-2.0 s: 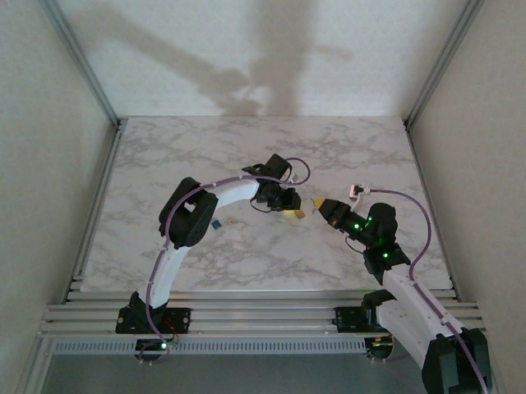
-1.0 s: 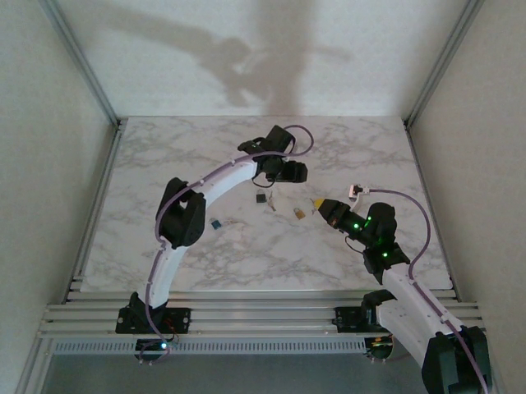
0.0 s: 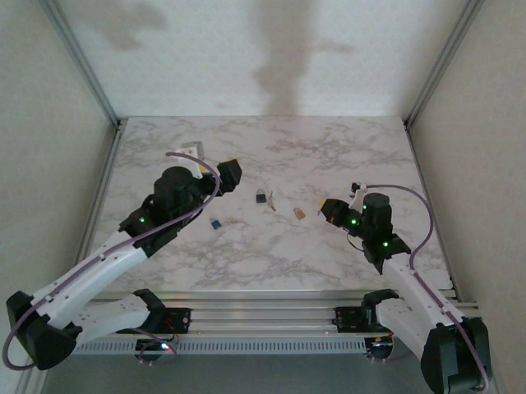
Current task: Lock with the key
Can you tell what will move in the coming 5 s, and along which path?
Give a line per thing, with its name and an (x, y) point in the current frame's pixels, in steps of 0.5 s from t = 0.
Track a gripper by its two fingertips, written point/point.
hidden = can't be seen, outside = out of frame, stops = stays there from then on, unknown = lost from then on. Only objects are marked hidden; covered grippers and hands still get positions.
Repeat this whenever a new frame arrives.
small silver keys: (320, 209) (317, 211) (314, 213) (311, 214) (308, 213) stops
robot's left gripper: (206, 163)/(235, 160) (174, 185)/(204, 179) (171, 183)/(201, 175) (170, 183)/(200, 174) (170, 183)/(200, 174) (170, 183)/(200, 174) (169, 183)/(200, 174) (169, 183)/(199, 174) (169, 183)/(199, 174) (168, 182)/(198, 174) (167, 187)/(196, 178)
robot's right gripper: (321, 203)/(322, 203) (323, 205)/(323, 205) (315, 207)/(315, 207) (309, 207)/(309, 207) (307, 206)/(307, 206) (304, 205)/(304, 205) (303, 205)/(304, 206) (303, 206)/(307, 207) (297, 202)/(312, 204) (298, 191)/(325, 195) (316, 176)/(346, 178)

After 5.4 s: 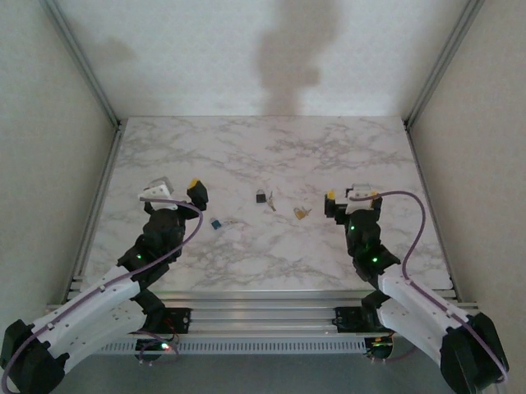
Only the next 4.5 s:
robot's left gripper: (164, 189)/(193, 179) (161, 194)/(191, 185) (159, 197)/(189, 186) (154, 198)/(184, 187) (139, 200)/(167, 186) (127, 202)/(154, 188) (134, 198)/(162, 187) (134, 192)/(162, 183) stops
robot's right gripper: (334, 192)/(366, 192) (345, 194)/(375, 195) (344, 196)/(373, 197) (342, 187)/(369, 188) stops

